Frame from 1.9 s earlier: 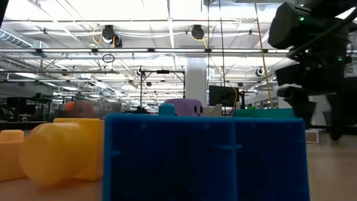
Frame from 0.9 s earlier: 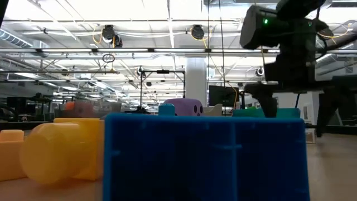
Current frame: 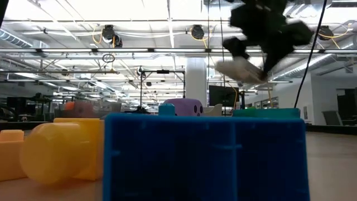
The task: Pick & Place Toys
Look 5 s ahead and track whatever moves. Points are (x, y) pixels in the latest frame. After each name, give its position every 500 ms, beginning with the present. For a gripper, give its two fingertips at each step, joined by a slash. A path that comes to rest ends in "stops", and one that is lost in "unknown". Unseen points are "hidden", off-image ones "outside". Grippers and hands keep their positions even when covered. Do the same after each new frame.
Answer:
white toy block: (241, 71) (214, 85) (188, 99) hidden hidden hidden hidden hidden hidden hidden hidden
robot's left gripper: outside outside outside outside outside outside outside outside outside (163, 9)/outside (170, 65)/(179, 60)
robot's right gripper: (258, 80)/(236, 80) (206, 73)/(201, 74) (196, 102)/(196, 103) (192, 104)/(194, 105) (188, 54)/(192, 68) (195, 1)/(193, 22) outside/(189, 15) outside/(194, 1) outside outside outside

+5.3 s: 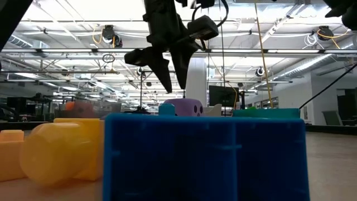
small blue toy block: hidden hidden hidden hidden hidden (159, 71) (168, 51) (185, 25) (204, 2) hidden hidden
robot's left gripper: (169, 91)/(181, 88) (169, 93)/(182, 90) (153, 113)/(183, 108) (149, 132)/(173, 128) (154, 132)/(177, 127) (160, 87)/(179, 79) (132, 61)/(147, 54) (181, 32)/(190, 18) (202, 9)/outside (207, 2)/outside outside

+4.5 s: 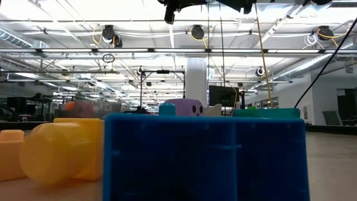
small blue toy block: hidden hidden hidden hidden hidden (256, 64) (272, 95) hidden hidden hidden hidden
robot's left gripper: (207, 2)/outside outside outside outside outside (205, 3)/outside outside stops
robot's right gripper: outside outside outside outside outside (255, 71)/(259, 72) (272, 104)/(278, 105) (260, 96)/(270, 99) (258, 93)/(267, 97) stops

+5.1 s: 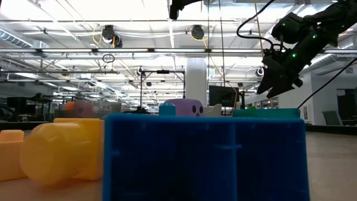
robot's left gripper: outside outside outside outside outside outside outside outside (143, 19)/outside (123, 90)/(133, 76) (124, 115)/(135, 117)
robot's right gripper: (258, 93)/(267, 98) (258, 93)/(267, 98) (258, 93)/(267, 98) (258, 93)/(267, 98) (258, 93)/(267, 98) (258, 93)/(267, 98) (254, 90)/(265, 95) (228, 9)/(226, 31) (231, 1)/(219, 20) (223, 16)/(217, 28) (228, 23)/(222, 36)

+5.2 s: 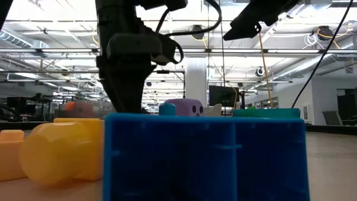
red toy block: hidden hidden hidden (145, 85) (198, 3) hidden hidden hidden hidden (278, 88) hidden
robot's left gripper: (124, 119)/(133, 122) (122, 128)/(130, 131) (117, 135)/(121, 138) (135, 97)/(141, 92) (206, 1)/outside outside outside outside outside stops
robot's right gripper: (230, 26)/(224, 39) (231, 28)/(225, 40) (231, 28)/(225, 40) (227, 10)/(221, 26) outside outside outside outside (236, 25)/(238, 32) (274, 95)/(279, 96) (266, 104)/(276, 107)

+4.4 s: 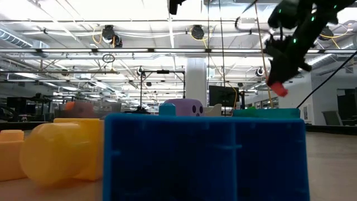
orange toy block: hidden hidden hidden hidden hidden hidden hidden (167, 99) (179, 75) hidden hidden
robot's left gripper: outside outside (195, 21)/outside (160, 61)/(168, 48) (164, 111)/(169, 111) (169, 120)/(173, 122) (164, 126)/(166, 129) (161, 126)/(164, 125) (205, 32)/(210, 21) outside outside
robot's right gripper: (269, 86)/(274, 87) (272, 107)/(280, 109) (237, 54)/(243, 73) (232, 21)/(229, 47) (231, 20)/(229, 47) (231, 20)/(229, 47) (231, 20)/(229, 47) (231, 22)/(230, 48) outside/(224, 26) outside outside/(215, 2)

